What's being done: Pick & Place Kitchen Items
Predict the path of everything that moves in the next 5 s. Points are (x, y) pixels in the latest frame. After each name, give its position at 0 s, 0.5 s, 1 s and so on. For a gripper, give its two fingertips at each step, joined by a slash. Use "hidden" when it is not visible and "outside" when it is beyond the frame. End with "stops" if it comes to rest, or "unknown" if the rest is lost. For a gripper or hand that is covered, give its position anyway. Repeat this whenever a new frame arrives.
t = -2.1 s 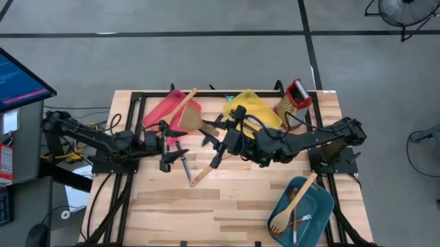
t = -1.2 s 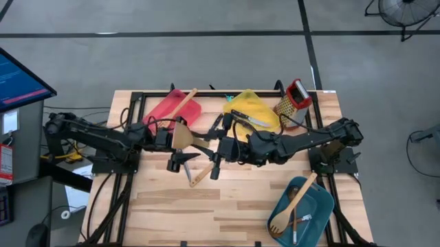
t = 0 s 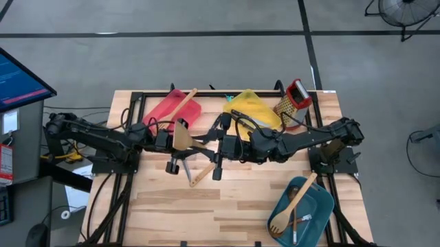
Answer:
wooden spatula: (188, 140) (187, 139) (184, 137) (182, 128) (184, 127) (186, 112) (185, 107) (178, 116) (172, 126) (169, 126) (166, 123)
robot's left gripper: (202, 144)/(202, 147) (203, 140)/(202, 147) (203, 136)/(202, 145) (203, 139)/(202, 143) (204, 140)/(203, 144) (195, 126)/(196, 129) (180, 117)/(182, 119) (170, 135)/(172, 136) (162, 143)/(164, 144) (164, 135)/(166, 136) (154, 134)/(156, 136)
robot's right gripper: (190, 146)/(191, 139) (189, 144)/(191, 137) (185, 144)/(187, 137) (186, 141)/(187, 137) (195, 143)/(196, 139) (228, 141)/(229, 138) (225, 143)/(227, 139) (225, 145)/(227, 142) (226, 149)/(227, 145) stops

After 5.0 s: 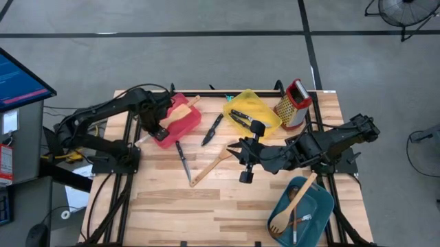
wooden spatula: (166, 123) (168, 127) (168, 127) (168, 125) (172, 126) (175, 126) (173, 126) (170, 127) (167, 127) stops
robot's left gripper: (154, 134)/(156, 136) (154, 136)/(156, 138) (155, 137)/(156, 139) (154, 135)/(156, 136) (161, 139)/(162, 140) (162, 136)/(164, 138) (161, 136)/(163, 138) (159, 142)/(161, 143) (156, 136)/(158, 137) stops

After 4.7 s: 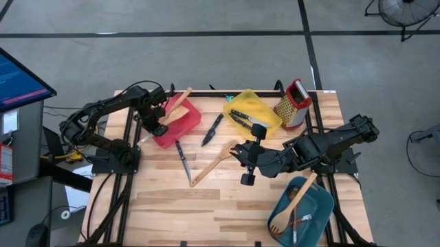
robot's left gripper: (155, 134)/(157, 136) (155, 134)/(157, 136) (157, 131)/(159, 133) (158, 134)/(160, 135) (158, 132)/(161, 134) (160, 127)/(165, 132) (161, 113)/(168, 120) (173, 134)/(173, 145) (179, 160)/(175, 171) (185, 154)/(179, 163) (184, 154)/(177, 163)

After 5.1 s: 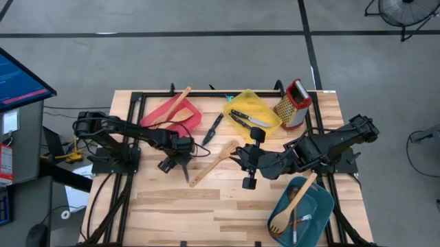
slim steel knife with black handle: (184, 162) (184, 161) (186, 158) (180, 156) (165, 156) (156, 165) (170, 153) (196, 127) (200, 120) stops
robot's left gripper: (184, 155)/(177, 163) (182, 157)/(180, 159) (183, 158)/(183, 159) (188, 157)/(188, 158) (172, 158)/(172, 159) (156, 166)/(155, 167) (165, 157)/(164, 158) (200, 126)/(200, 127) stops
robot's right gripper: (230, 157)/(231, 154) (230, 157)/(230, 154) (230, 158)/(231, 155) (230, 158)/(230, 154) (229, 153)/(230, 149) (228, 150)/(229, 147) (228, 150)/(229, 147) (228, 150)/(229, 147) (220, 145)/(222, 140) (203, 146)/(209, 133) (198, 137)/(204, 123)

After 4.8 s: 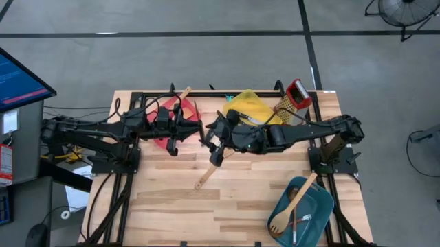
slim steel knife with black handle: (199, 121) (200, 122) (201, 122) (203, 121) (213, 118) (226, 119) (239, 120) (243, 121) stops
robot's left gripper: (202, 125)/(202, 126) (201, 125)/(201, 126) (204, 127)/(204, 128) (204, 126)/(204, 128) (206, 126)/(205, 136) (207, 129)/(206, 139) stops
robot's right gripper: (200, 140)/(206, 126) (197, 135)/(203, 121) (198, 133)/(201, 126) (200, 132)/(201, 128) (213, 119)/(215, 115) (254, 108)/(257, 106) (258, 115)/(260, 112) (252, 126)/(255, 124) stops

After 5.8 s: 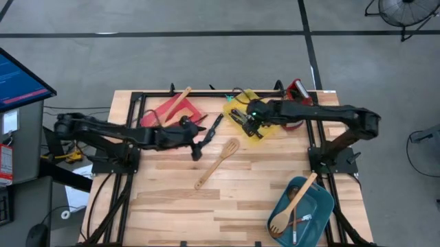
black knife: (212, 130) (212, 130) (212, 130) (212, 129) (213, 129) (214, 128) (211, 134) (207, 142) (204, 144) (205, 140) (205, 137)
robot's left gripper: (207, 128)/(211, 139) (206, 133)/(213, 142) (206, 134)/(213, 142) (207, 137)/(213, 144) (209, 140)/(210, 142) (205, 138)/(207, 140) (200, 128)/(202, 130) (194, 129)/(194, 129) (191, 128)/(192, 132) (189, 131)/(191, 137) (189, 131)/(191, 137)
robot's right gripper: (249, 121)/(255, 116) (250, 115)/(256, 110) (249, 119)/(254, 114) (248, 122)/(252, 117) (248, 123)/(251, 118) (247, 123)/(251, 119) (246, 125)/(249, 121) (234, 140)/(237, 133) (209, 149)/(211, 136) (214, 151)/(217, 140) (219, 145)/(220, 143)

